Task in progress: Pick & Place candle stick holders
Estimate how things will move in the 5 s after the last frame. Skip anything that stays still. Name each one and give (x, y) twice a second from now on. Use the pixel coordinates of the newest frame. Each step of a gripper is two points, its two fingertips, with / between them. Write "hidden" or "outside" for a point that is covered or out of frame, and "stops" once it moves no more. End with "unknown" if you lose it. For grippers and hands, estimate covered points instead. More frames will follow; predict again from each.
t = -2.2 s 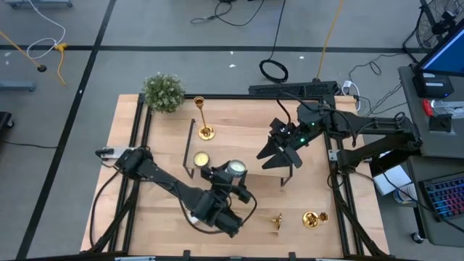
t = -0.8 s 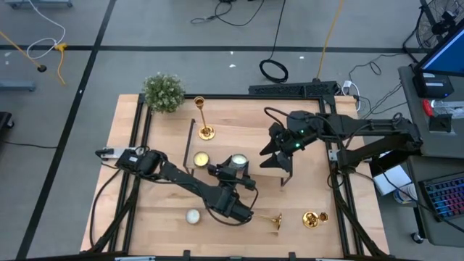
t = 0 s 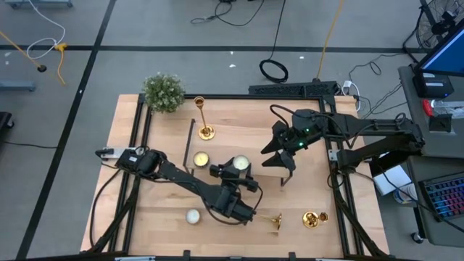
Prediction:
robot's left gripper: (234, 156)/(249, 162) (234, 154)/(250, 160) (232, 151)/(250, 158) (232, 142)/(249, 149) (251, 142)/(253, 143) (248, 157)/(248, 157) (246, 156)/(247, 156) (223, 135)/(223, 135) (202, 133)/(202, 133) (201, 134)/(201, 135) (200, 137)/(200, 137)
robot's right gripper: (262, 164)/(261, 153) (264, 164)/(263, 153) (266, 164)/(265, 153) (267, 164)/(265, 153) (271, 162)/(269, 152) (265, 152)/(266, 144) (260, 151)/(264, 143) (254, 164)/(258, 160) (256, 158)/(256, 158) (252, 161)/(252, 161) (250, 155)/(250, 155)

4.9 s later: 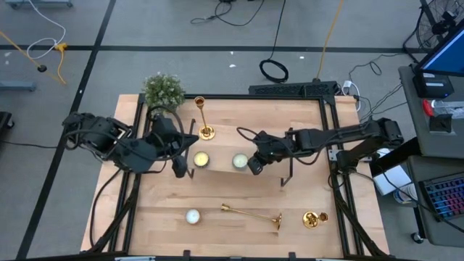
pale green candle tin: (240, 162) (240, 162) (240, 162) (236, 163) (233, 164) stops
robot's left gripper: (200, 136)/(200, 136) (200, 137)/(200, 137) (200, 137)/(200, 137) (200, 137)/(200, 137) (200, 137)/(200, 137) (199, 137)/(199, 137) (205, 159)/(205, 159) (215, 166)/(215, 166) (217, 165)/(217, 165) (218, 163)/(218, 163) (221, 168)/(221, 168)
robot's right gripper: (250, 159)/(250, 159) (249, 153)/(249, 153) (248, 155)/(248, 155) (248, 156)/(248, 156) (244, 160)/(244, 160) (244, 155)/(244, 155) (242, 154)/(242, 154) (256, 141)/(256, 141) (260, 139)/(260, 139) stops

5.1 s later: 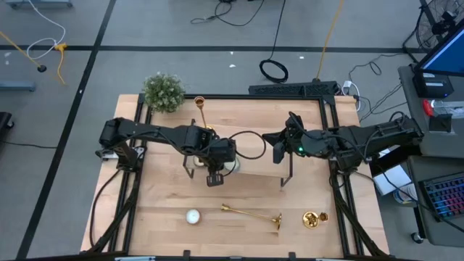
robot's left gripper: (222, 168)/(222, 168) (222, 165)/(222, 165) (223, 165)/(223, 165) (226, 165)/(226, 165) (216, 157)/(216, 157) (213, 161)/(213, 161) (210, 188)/(210, 189) (217, 214)/(217, 215) (211, 238)/(211, 238) (200, 244)/(200, 244) (198, 244)/(198, 244)
robot's right gripper: (262, 136)/(262, 136) (263, 136)/(263, 136) (263, 136)/(263, 136) (263, 136)/(263, 136) (263, 136)/(263, 136) (261, 149)/(261, 149) (265, 172)/(265, 172) (268, 204)/(268, 204) (254, 217)/(254, 217) (255, 221)/(255, 221) (259, 224)/(259, 224)

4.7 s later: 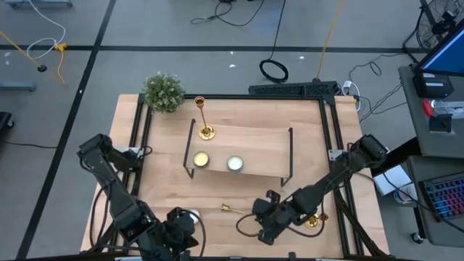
tall gold candlestick holder: (253, 215) (253, 215) (253, 215) (253, 215) (253, 215) (253, 215) (253, 215) (252, 215) (249, 214) (238, 203) (239, 178)
robot's left gripper: (199, 244)/(199, 245) (198, 244)/(198, 244) (198, 244)/(198, 244) (198, 244)/(198, 244) (197, 245)/(197, 246) (197, 245)/(197, 246) (197, 245)/(197, 246) (196, 245)/(196, 246) (196, 245)/(196, 246) (197, 241)/(197, 242) (209, 201)/(209, 201)
robot's right gripper: (255, 219)/(255, 219) (261, 224)/(261, 224) (261, 223)/(261, 222) (258, 227)/(261, 217) (260, 225)/(263, 215) (262, 220)/(265, 210) (263, 220)/(266, 210) (264, 219)/(266, 213) (261, 223)/(261, 221) (248, 215)/(248, 214) (243, 187)/(244, 187)

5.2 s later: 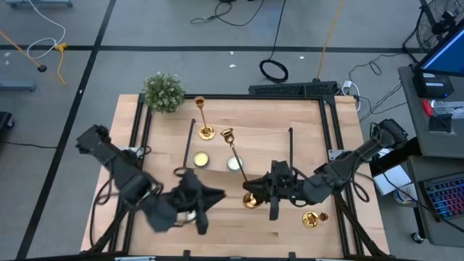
tall gold candlestick holder: (241, 170) (245, 168) (246, 168) (246, 167) (247, 168) (245, 170) (237, 170) (233, 152) (238, 138) (244, 124) (244, 117)
robot's left gripper: (225, 192)/(226, 195) (238, 169)/(243, 184) (246, 161)/(250, 175) (248, 164)/(250, 172) (251, 168)/(251, 169) (250, 172)/(250, 173) (239, 167)/(239, 168) (239, 149)/(239, 149) (246, 119)/(246, 119) (245, 110)/(245, 110) (243, 115)/(244, 115)
robot's right gripper: (243, 185)/(243, 184) (245, 184)/(245, 183) (244, 186)/(244, 185) (244, 184)/(244, 183) (244, 185)/(244, 184) (244, 185)/(244, 181) (246, 189)/(246, 180) (277, 209)/(270, 199) (314, 215)/(304, 205) stops

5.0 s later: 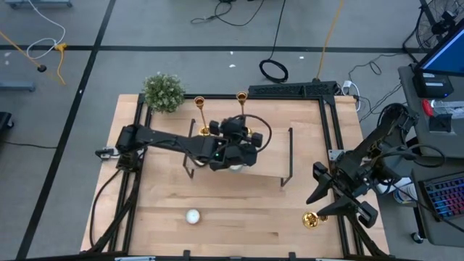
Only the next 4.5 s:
robot's left gripper: (243, 115)/(244, 115) (239, 114)/(240, 115) (237, 114)/(238, 114) (238, 116)/(238, 117) (238, 116)/(238, 116) (238, 117)/(239, 118) (238, 121)/(240, 121) (236, 121)/(238, 122) (236, 123)/(239, 124) (233, 127)/(241, 129)

